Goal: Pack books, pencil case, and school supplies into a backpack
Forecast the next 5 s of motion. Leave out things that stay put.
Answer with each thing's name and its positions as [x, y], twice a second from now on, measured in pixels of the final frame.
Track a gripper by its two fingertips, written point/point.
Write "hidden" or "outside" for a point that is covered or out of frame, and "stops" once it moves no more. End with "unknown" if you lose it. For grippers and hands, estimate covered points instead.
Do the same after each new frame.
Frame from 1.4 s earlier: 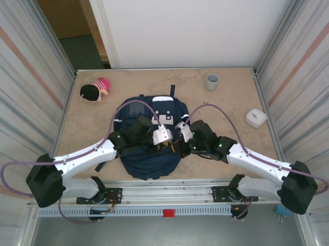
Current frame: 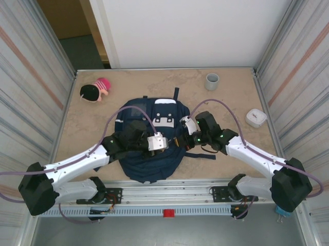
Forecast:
navy blue backpack: [153, 139] [153, 139] [153, 139] [153, 139] [154, 138] [153, 137] [156, 134] [165, 128] [171, 125] stops
robot's left gripper: [164, 146]/[164, 147] [163, 147]/[163, 148] [159, 138]/[162, 151] [133, 131]/[147, 137] [129, 148]/[144, 150] [116, 132]/[133, 129] [123, 138]/[132, 135] [142, 124]/[151, 122] [125, 111]/[143, 110] [99, 121]/[119, 123] [102, 121]/[120, 123]
robot's right gripper: [177, 139]/[177, 139] [177, 141]/[178, 141] [179, 138]/[185, 133] [176, 137]/[190, 133] [174, 150]/[187, 148] [186, 126]/[200, 128] [181, 132]/[191, 134] [196, 123]/[205, 126] [206, 102]/[223, 106] [227, 109]/[245, 112] [218, 117]/[235, 117]

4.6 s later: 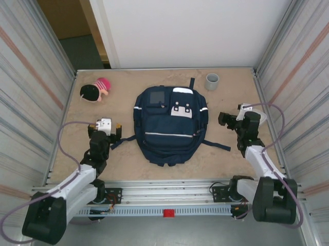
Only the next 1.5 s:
robot's left gripper: [97, 123]/[116, 124] [100, 123]/[118, 124] [96, 114]/[113, 113] [96, 114]/[114, 114]
robot's right gripper: [225, 112]/[243, 115] [218, 117]/[234, 118] [220, 114]/[237, 116] [220, 114]/[237, 116]

